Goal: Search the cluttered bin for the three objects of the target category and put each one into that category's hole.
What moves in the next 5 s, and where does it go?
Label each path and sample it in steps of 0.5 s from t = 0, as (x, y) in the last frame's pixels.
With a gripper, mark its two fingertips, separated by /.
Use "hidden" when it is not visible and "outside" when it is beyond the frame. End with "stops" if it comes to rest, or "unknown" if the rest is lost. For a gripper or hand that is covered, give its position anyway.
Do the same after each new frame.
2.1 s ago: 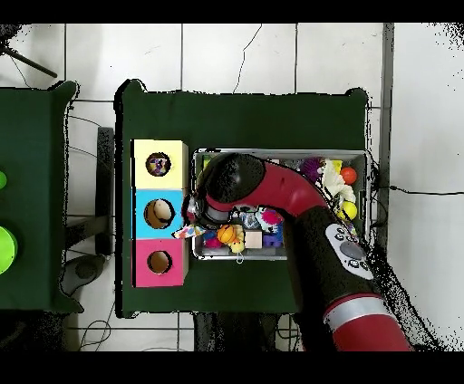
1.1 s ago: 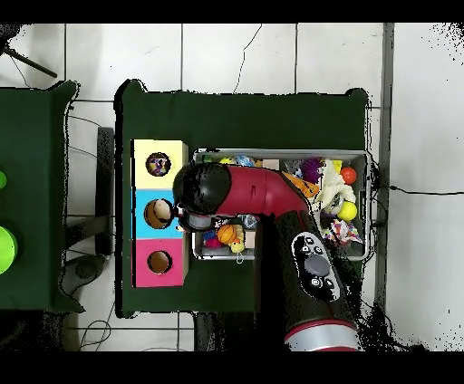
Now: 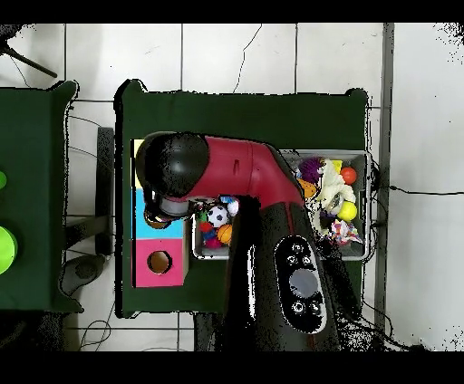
gripper: (178, 201)/(178, 201) (160, 198)/(160, 198) (159, 194)/(159, 194) (164, 191)/(164, 191) (164, 205)/(164, 205) (134, 228)/(134, 228) (113, 240)/(113, 240) (127, 234)/(127, 234) (137, 237)/(137, 237) (141, 245)/(141, 245) (145, 245)/(145, 245)

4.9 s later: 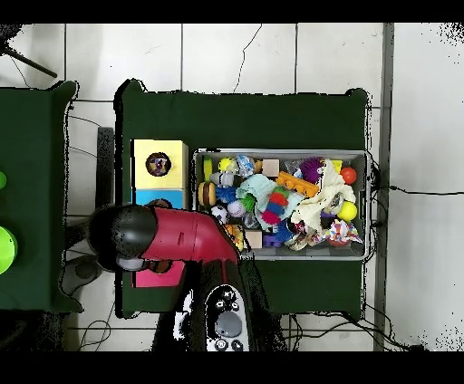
crumpled polka-dot paper: hidden hidden hidden hidden hidden (182, 257) (183, 260) (182, 263) (179, 268) hidden hidden
gripper: (144, 246)/(144, 246) (148, 243)/(148, 243) (153, 237)/(153, 237) (155, 236)/(155, 236) (157, 253)/(157, 253) (158, 275)/(158, 275) (164, 278)/(164, 278) (163, 282)/(163, 282) (150, 287)/(150, 287) (140, 279)/(140, 279) (141, 275)/(141, 275)

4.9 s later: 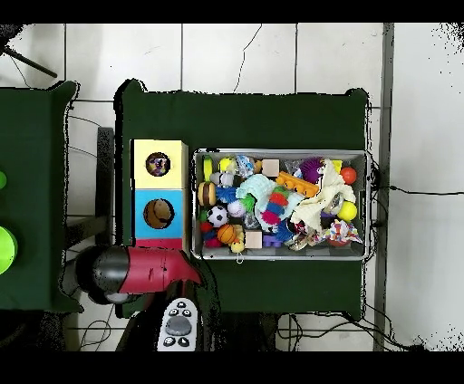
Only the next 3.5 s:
gripper: (140, 276)/(140, 276) (155, 265)/(155, 265) (168, 254)/(168, 254) (163, 255)/(163, 255) (157, 259)/(157, 259) (160, 259)/(160, 259) stops

